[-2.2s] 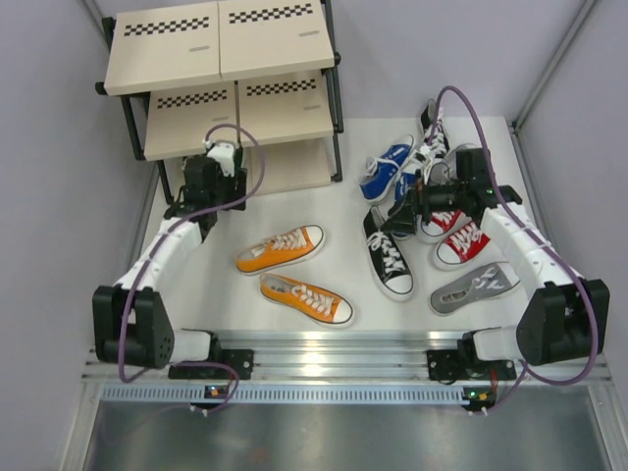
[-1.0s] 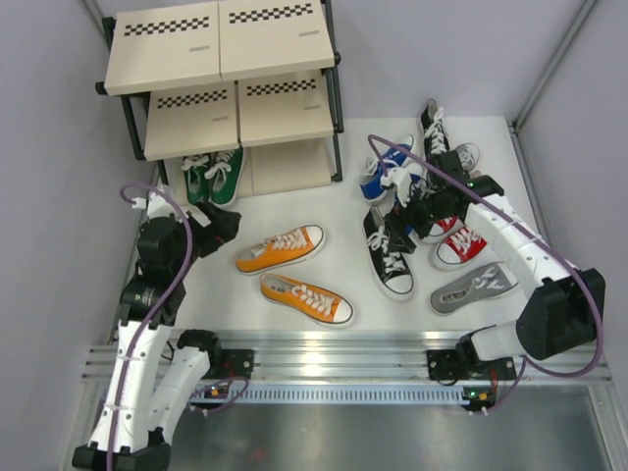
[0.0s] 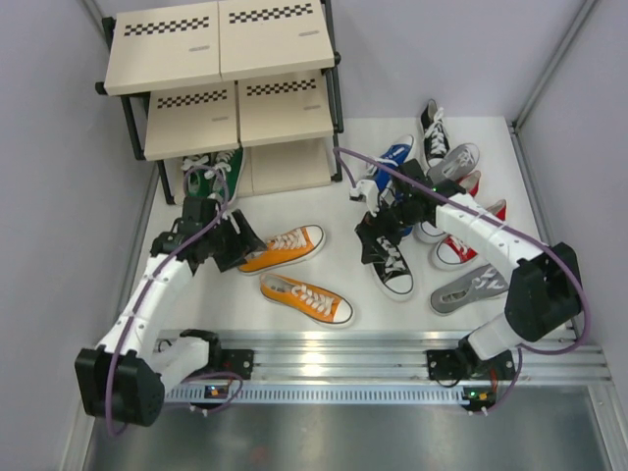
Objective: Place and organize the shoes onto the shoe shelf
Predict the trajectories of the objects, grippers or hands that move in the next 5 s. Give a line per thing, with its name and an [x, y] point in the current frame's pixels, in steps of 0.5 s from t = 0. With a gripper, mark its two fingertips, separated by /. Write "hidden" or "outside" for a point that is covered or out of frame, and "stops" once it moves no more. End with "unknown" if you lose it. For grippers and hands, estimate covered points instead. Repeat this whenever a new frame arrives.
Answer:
orange sneaker: [281, 249] [281, 249] [281, 249] [295, 217] [326, 223] [328, 224] [325, 228] [317, 230] [311, 228] [315, 227] [331, 216]
robot's left gripper: [246, 261]/[266, 248] [255, 248]/[278, 245] [278, 247]/[280, 247] [295, 209]/[295, 209] [325, 210]/[325, 210] [330, 215]/[330, 215] [325, 218]/[325, 218] [319, 221]/[319, 221] [315, 220]/[315, 220] [313, 223]/[314, 222] [302, 223]/[312, 205]
robot's right gripper: [362, 261]/[373, 237] [361, 261]/[371, 238] [362, 263]/[372, 239] [357, 262]/[364, 239] [332, 234]/[351, 221] [334, 234]/[352, 225] [335, 232]/[339, 230] [327, 238]/[339, 229] [325, 235]/[332, 230] [326, 234]/[326, 233] [347, 220]/[347, 220]

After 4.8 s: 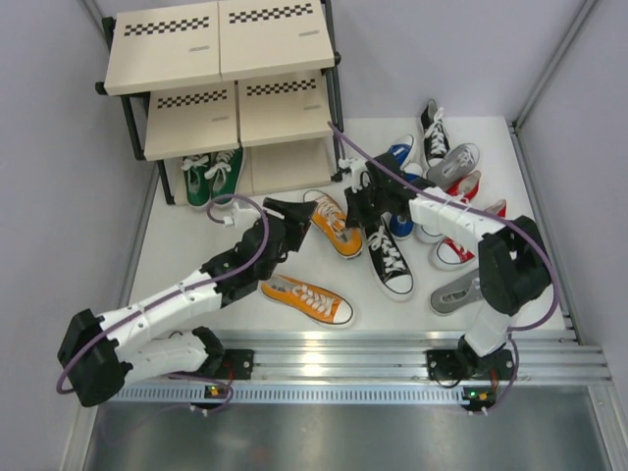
orange sneaker: [334, 223] [325, 202] [313, 181] [300, 164] [304, 159] [305, 159] [305, 159] [305, 159] [303, 157] [298, 154] [293, 150]
robot's left gripper: [308, 221]/[315, 203] [262, 242]/[278, 226] [255, 261]/[275, 245] [255, 262]/[275, 246] [257, 263]/[276, 247] [257, 264]/[277, 248] [256, 264]/[278, 250] stops
robot's right gripper: [347, 224]/[347, 224] [338, 201]/[338, 201] [328, 181]/[328, 181] [313, 165]/[313, 165] [311, 160]/[317, 159] [305, 170]/[315, 163] [334, 181]/[336, 178] [331, 192]/[331, 191] [330, 191]/[330, 191] [320, 186]/[320, 185] [308, 186]/[310, 183]

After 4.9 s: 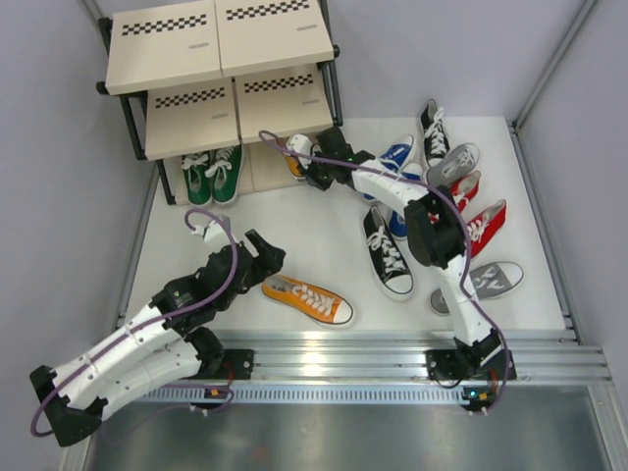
orange sneaker: [307, 299] [307, 299] [307, 299] [307, 299] [307, 299] [308, 298] [312, 286] [322, 247] [321, 217] [318, 212] [317, 211]
robot's left gripper: [258, 264]/[282, 252] [261, 266]/[286, 254] [268, 260]/[296, 254] [291, 246]/[316, 262] [286, 257]/[294, 274] [277, 268]/[281, 283] [278, 276]/[278, 276] [281, 253]/[281, 253] [293, 248]/[293, 248] [302, 250]/[302, 250] [310, 251]/[310, 251]
robot's right gripper: [309, 185]/[310, 183] [308, 201]/[316, 184] [323, 224]/[328, 195] [354, 273]/[353, 245] [376, 262]/[378, 234] [379, 265]/[382, 239] [381, 264]/[384, 237] [382, 250]/[389, 224] [368, 202]/[386, 196] [346, 195]/[365, 199] [327, 199]/[344, 204]

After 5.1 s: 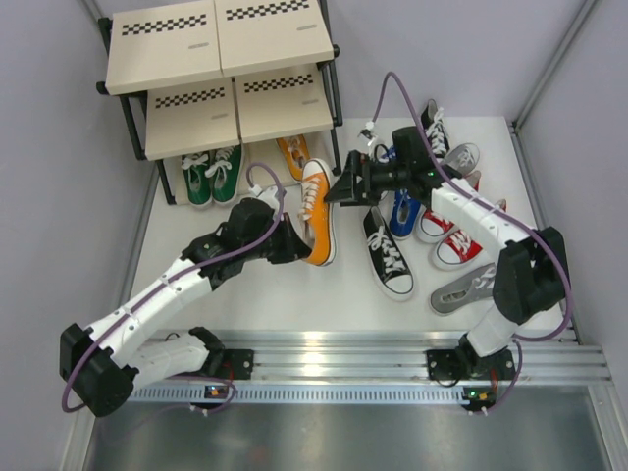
orange sneaker: [317, 212] [320, 215] [321, 216] [322, 217] [320, 207] [314, 208] [280, 210] [270, 205] [271, 184] [268, 174] [265, 171]
robot's left gripper: [310, 251]/[310, 251] [313, 254]/[313, 254] [318, 254]/[318, 254] [300, 232]/[314, 228] [312, 232]/[320, 230] [306, 235]/[306, 235] [272, 236]/[272, 236] [262, 230]/[262, 230] [265, 202]/[265, 202] [263, 192]/[263, 192] [260, 187]/[260, 187]
robot's right gripper: [324, 200]/[339, 203] [318, 194]/[334, 199] [318, 196]/[322, 197] [320, 196]/[322, 199] [322, 186]/[322, 188] [323, 189]/[325, 194] [355, 196]/[364, 189] [376, 199]/[387, 191] [380, 202]/[390, 193] [383, 205]/[393, 195] [386, 207]/[396, 197]

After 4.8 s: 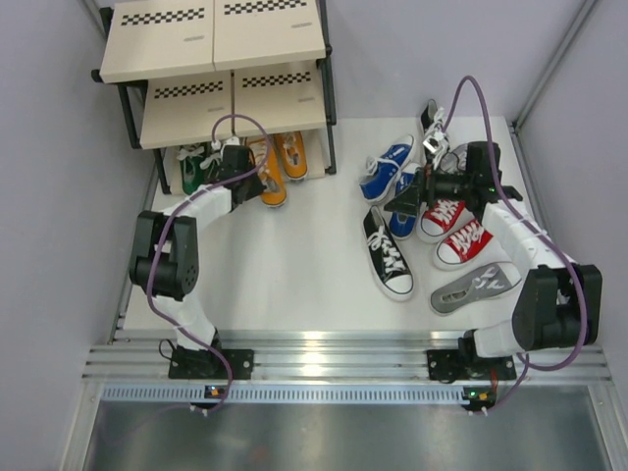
orange sneaker: [265, 171] [265, 171] [265, 171] [265, 171] [265, 171] [265, 171] [265, 171] [265, 171] [264, 168] [262, 164] [262, 157]
robot's left gripper: [260, 188]/[260, 188] [255, 185]/[264, 181] [249, 172]/[265, 165] [277, 237]/[277, 237] [279, 226]/[279, 226] [265, 210]/[265, 210] [253, 199]/[253, 199] [263, 215]/[263, 215] [280, 217]/[280, 217] [267, 205]/[267, 204] [262, 200]/[263, 200]
robot's right gripper: [384, 206]/[395, 196] [388, 206]/[398, 196] [391, 207]/[402, 196] [391, 211]/[402, 200] [392, 213]/[403, 200] [394, 212]/[405, 200] [399, 209]/[410, 198] stops

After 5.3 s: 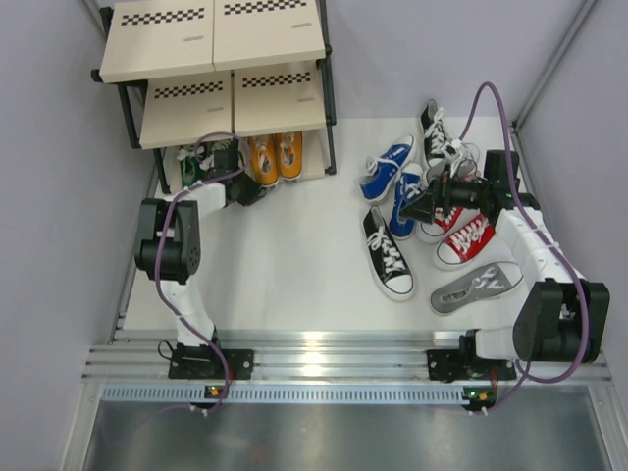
black sneaker: [389, 254] [389, 254] [389, 254] [389, 254] [389, 254] [388, 254] [384, 259] [379, 269] [377, 274] [371, 279] [364, 282]
robot's left gripper: [263, 195]/[264, 194] [262, 192]/[263, 190] [260, 194]/[264, 189] [251, 192]/[260, 184] [219, 215]/[242, 200] [242, 235]/[260, 220] [294, 256]/[316, 249] [320, 253]/[339, 252] [335, 267]/[351, 271] [350, 281]/[352, 282] [323, 285]/[328, 285]
robot's right gripper: [400, 211]/[411, 200] [400, 213]/[411, 202] [401, 215]/[413, 203] [402, 225]/[415, 206] [389, 245]/[404, 225] [387, 268]/[403, 250] [390, 257]/[391, 257] [384, 258]/[384, 258] [379, 263]/[378, 262] [376, 266]/[375, 265] [366, 251]/[369, 212]

